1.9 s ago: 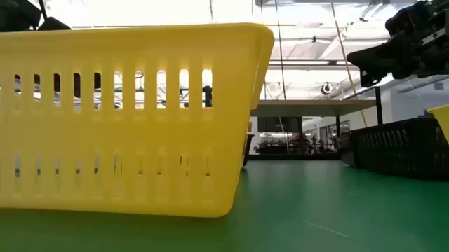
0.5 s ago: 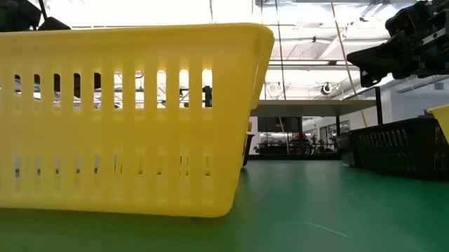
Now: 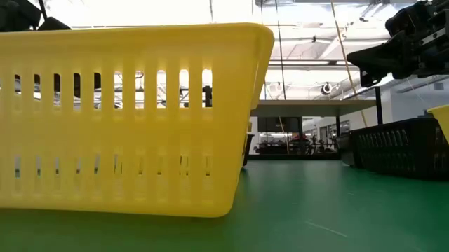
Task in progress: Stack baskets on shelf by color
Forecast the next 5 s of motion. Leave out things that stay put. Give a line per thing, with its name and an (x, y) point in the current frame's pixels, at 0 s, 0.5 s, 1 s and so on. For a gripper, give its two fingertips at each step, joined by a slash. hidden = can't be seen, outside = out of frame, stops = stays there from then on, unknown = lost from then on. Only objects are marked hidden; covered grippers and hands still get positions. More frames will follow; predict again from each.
black plastic basket: (373, 148) (373, 148) (373, 148) (373, 148) (373, 148) (373, 148) (357, 132) (313, 62) (319, 81) (326, 91) (326, 92)
robot's left gripper: (113, 82)/(112, 81) (113, 82)/(112, 81) (114, 78)/(112, 78) (116, 61)/(115, 59) (117, 50)/(116, 48) (114, 23)/(113, 21) (113, 19)/(113, 17) outside outside stops
robot's right gripper: (350, 67)/(350, 67) (350, 65)/(350, 65) (326, 48)/(325, 52) (339, 94)/(341, 96) (356, 131)/(356, 130) (358, 139)/(358, 139) (353, 132)/(353, 132) (298, 38)/(298, 38) (331, 84)/(331, 84) (334, 89)/(336, 89) (331, 63)/(338, 64)

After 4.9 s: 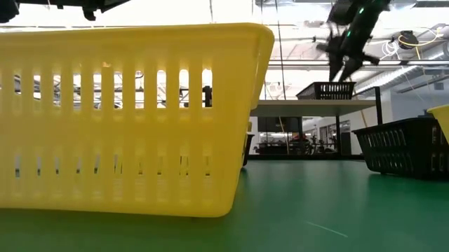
black plastic basket: (410, 148) (410, 148) (410, 148) (410, 148) (410, 148) (405, 144) (378, 122) (332, 79) (311, 71) (323, 78) (323, 80)
robot's right gripper: (332, 78)/(340, 79) (331, 27)/(333, 34) (341, 72)/(339, 76) (392, 109)/(385, 112) (395, 128)/(382, 131) (400, 132)/(397, 133) (339, 72)/(338, 72) (304, 16)/(304, 16) (323, 60)/(323, 60) (332, 69)/(333, 69) (334, 71)/(334, 72)

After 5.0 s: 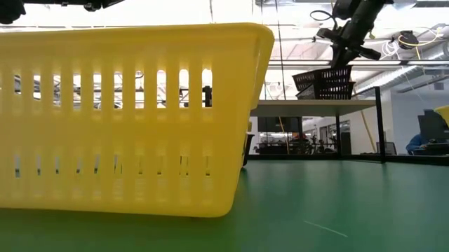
black plastic basket: (323, 80) (324, 85) (326, 89) stops
black plastic basket: (217, 150) (217, 150) (217, 150) (217, 150) (217, 150) (217, 150) (213, 127) (228, 89) (274, 80) (321, 71) (326, 79)
robot's right gripper: (334, 71)/(334, 72) (327, 66)/(334, 70) (282, 17)/(284, 21) (257, 42)/(249, 42) (261, 112)/(250, 109) (260, 139)/(248, 135) (255, 134)/(254, 134) (242, 20)/(242, 20) (307, 37)/(307, 37) (323, 58)/(323, 58) (330, 70)/(330, 70)

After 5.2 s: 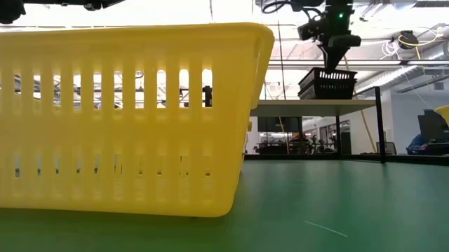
yellow plastic basket: (448, 146) (448, 146) (448, 146) (448, 146) (448, 146) (433, 129) (392, 88) (319, 84) (337, 122) (352, 139) (332, 139)
robot's right gripper: (330, 72)/(329, 71) (325, 64)/(323, 61) (296, 32)/(295, 37) (349, 43)/(334, 53) outside/(423, 76) outside/(425, 118) (346, 76)/(343, 76) (323, 71)/(323, 71) (337, 80)/(337, 80) (358, 130)/(357, 130) (339, 115)/(338, 115)

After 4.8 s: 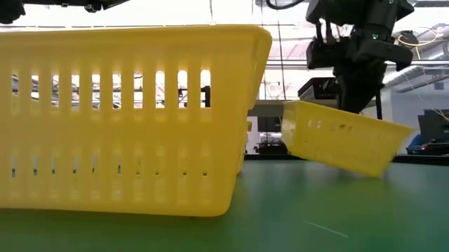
yellow plastic basket: (344, 138) (314, 141) (314, 144) (314, 146) (314, 146) (314, 146) (314, 146) (314, 146) (314, 146) (314, 146) (317, 146)
robot's right gripper: (343, 122)/(342, 122) (329, 102)/(326, 104) (312, 58)/(307, 64) (308, 41)/(305, 49) (305, 43)/(303, 51) (311, 46)/(310, 54) (338, 29)/(327, 53) (337, 46)/(330, 75) (348, 47)/(341, 79) (325, 100)/(321, 112) (332, 128)/(327, 133)

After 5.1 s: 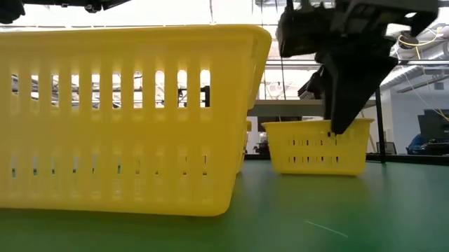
black plastic basket: (326, 92) hidden (326, 92) (330, 92) (333, 92) stops
black plastic basket: (326, 90) hidden (326, 90) (330, 89) (333, 89) stops
black plastic basket: (327, 87) hidden (327, 87) (330, 87) (334, 87) stops
yellow plastic basket: (319, 146) (328, 109) (267, 15) (276, 40) (285, 64) (295, 88) (291, 89) (287, 90) stops
robot's right gripper: (338, 125)/(333, 128) (360, 62)/(359, 62) (299, 1)/(299, 1) (293, 53)/(293, 53) (294, 85)/(294, 85) (306, 80)/(306, 80) (302, 82)/(302, 82) (300, 80)/(300, 78) (282, 48)/(282, 47) (258, 51)/(253, 55) (273, 109)/(259, 103)

